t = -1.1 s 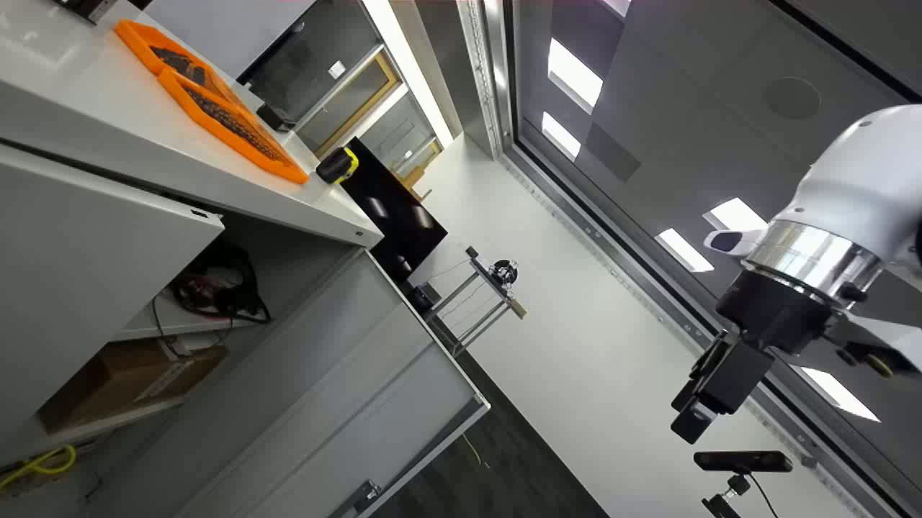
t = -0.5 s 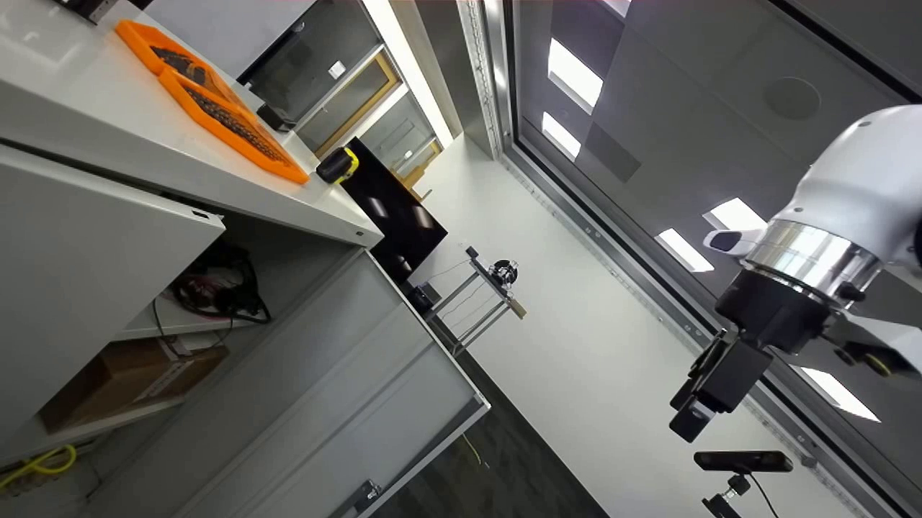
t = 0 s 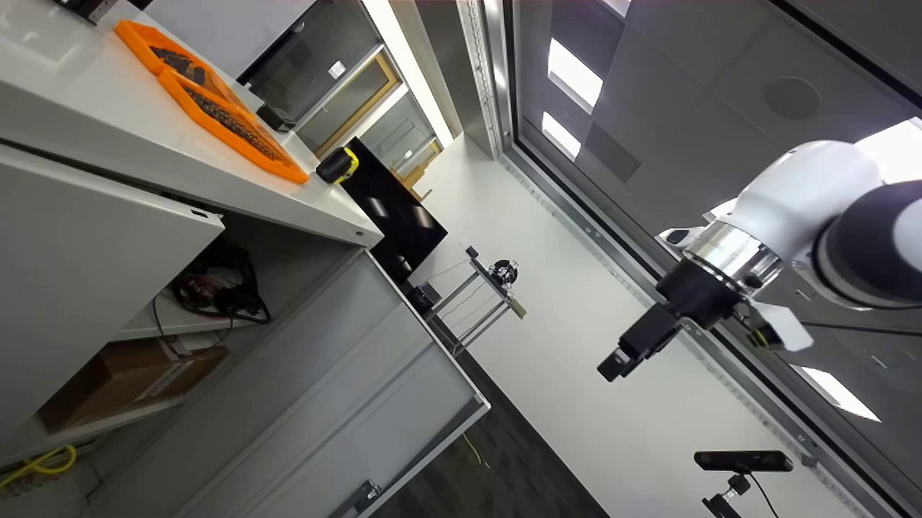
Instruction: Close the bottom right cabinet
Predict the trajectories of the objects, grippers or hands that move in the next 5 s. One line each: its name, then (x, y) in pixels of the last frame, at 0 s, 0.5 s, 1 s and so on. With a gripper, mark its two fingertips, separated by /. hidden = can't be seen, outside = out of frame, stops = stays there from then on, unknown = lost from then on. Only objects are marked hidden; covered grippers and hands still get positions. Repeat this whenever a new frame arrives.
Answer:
gripper: (614, 368)/(601, 371) (565, 369)/(548, 365) (558, 376)/(540, 370) (553, 392)/(528, 376) (529, 402)/(502, 374) (509, 403)/(484, 366) (496, 396)/(482, 372) (482, 387)/(481, 385) (473, 387)/(473, 386) (467, 389)/(467, 388) (460, 392)/(459, 392)

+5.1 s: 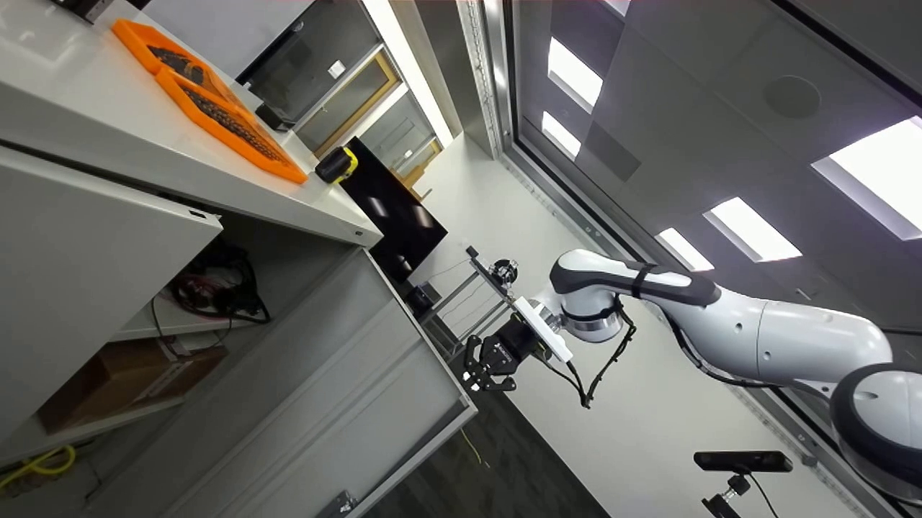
gray metal cabinet door with chrome handle: (314, 414) (297, 413) (273, 411) (245, 407) (216, 401) (199, 396) (189, 392) (178, 381) (167, 366) stops
gripper: (457, 393)/(456, 392) (432, 390)/(432, 390) (398, 372)/(398, 371) (370, 346)/(370, 346) (340, 339)/(340, 338) (338, 341)/(338, 340) (304, 317)/(304, 317) (269, 300)/(269, 299) (240, 259)/(240, 258) (220, 243)/(220, 242) (279, 265)/(279, 264)

